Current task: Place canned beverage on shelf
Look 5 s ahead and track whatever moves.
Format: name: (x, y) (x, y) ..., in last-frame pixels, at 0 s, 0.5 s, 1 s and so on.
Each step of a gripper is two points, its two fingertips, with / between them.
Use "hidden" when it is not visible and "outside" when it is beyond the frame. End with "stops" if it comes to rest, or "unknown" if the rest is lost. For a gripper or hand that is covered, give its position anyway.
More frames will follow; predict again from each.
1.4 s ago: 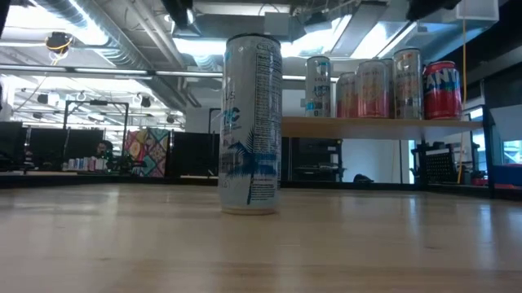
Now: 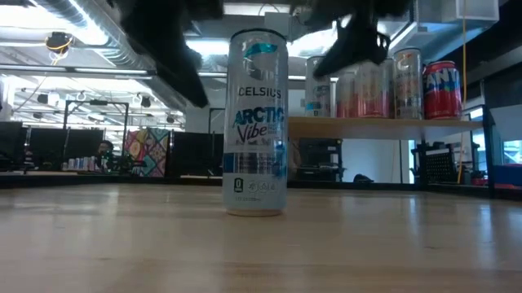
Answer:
white Celsius Arctic Vibe can: (256, 123) (255, 123) (252, 121) (258, 115) (279, 80) (301, 44) (323, 49) (330, 73) (329, 79) stops
robot's left gripper: (207, 110)/(201, 95) (186, 46)/(178, 19) (187, 45)/(178, 18) (185, 46)/(176, 18) (184, 47)/(175, 21) (180, 17)/outside (191, 26)/(191, 1) (195, 30)/(199, 8) (197, 28)/(201, 6) (199, 25)/(203, 2) (201, 21)/outside
robot's right gripper: (303, 68)/(315, 95) (239, 44)/(257, 75) (230, 55)/(250, 85) (225, 10)/(243, 51) (234, 81)/(253, 103) outside/(275, 22) (320, 8)/(322, 21) (325, 49)/(328, 57) (322, 58)/(326, 65) (321, 54)/(326, 67) outside/(334, 11)

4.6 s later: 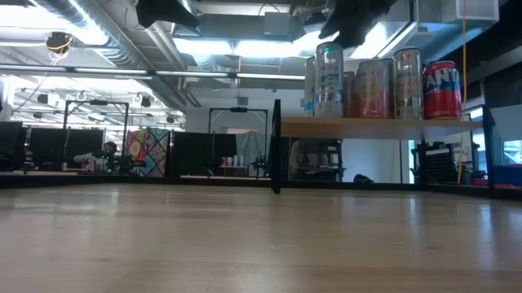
robot's left gripper: (199, 25)/(203, 2) (202, 19)/outside (179, 13)/(179, 12) outside (132, 38)/(131, 37) (115, 59)/(114, 58) (110, 57)/(109, 55) stops
robot's right gripper: (319, 46)/(325, 59) outside/(332, 2) outside outside/(399, 4) (415, 40)/(410, 46) (418, 58)/(414, 63) (419, 77)/(415, 82) (465, 47)/(455, 54) stops

